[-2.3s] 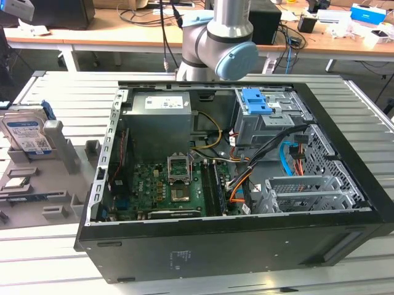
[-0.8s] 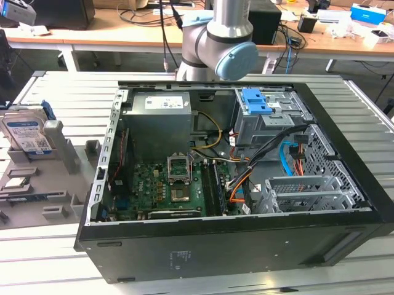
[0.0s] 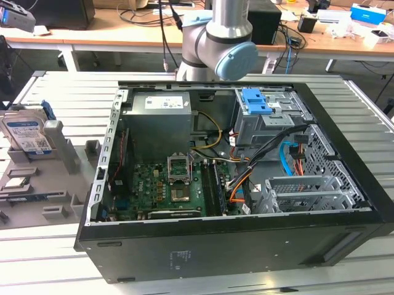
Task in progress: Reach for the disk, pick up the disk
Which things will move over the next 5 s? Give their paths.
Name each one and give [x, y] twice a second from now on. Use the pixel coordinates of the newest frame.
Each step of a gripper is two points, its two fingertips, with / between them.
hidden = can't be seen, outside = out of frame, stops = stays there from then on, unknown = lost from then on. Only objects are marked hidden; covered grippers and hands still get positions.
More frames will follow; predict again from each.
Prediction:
black two-finger gripper: [1, 111]/[13, 99] [2, 115]/[14, 102] [4, 119]/[16, 107] [5, 123]/[17, 110] [6, 126]/[17, 112] [8, 129]/[19, 115] [9, 131]/[20, 117] [10, 131]/[20, 118] [10, 131]/[19, 119] [12, 129]/[17, 122] [12, 129]/[17, 123]

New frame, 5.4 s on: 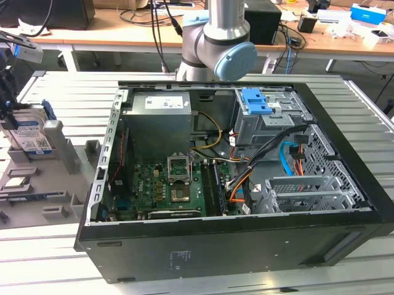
hard disk in blue caddy: [31, 132] [31, 132] [31, 130] [30, 127] [29, 123] [27, 120] [26, 116] [24, 111] [21, 102] [18, 93] [15, 87]
black two-finger gripper: [12, 129]/[17, 123] [12, 129]/[17, 123] [12, 128]/[16, 122] [10, 125]/[15, 119] [8, 121]/[13, 115] [6, 117]/[11, 110] [3, 113]/[9, 106] [1, 108]/[6, 101] outside outside outside

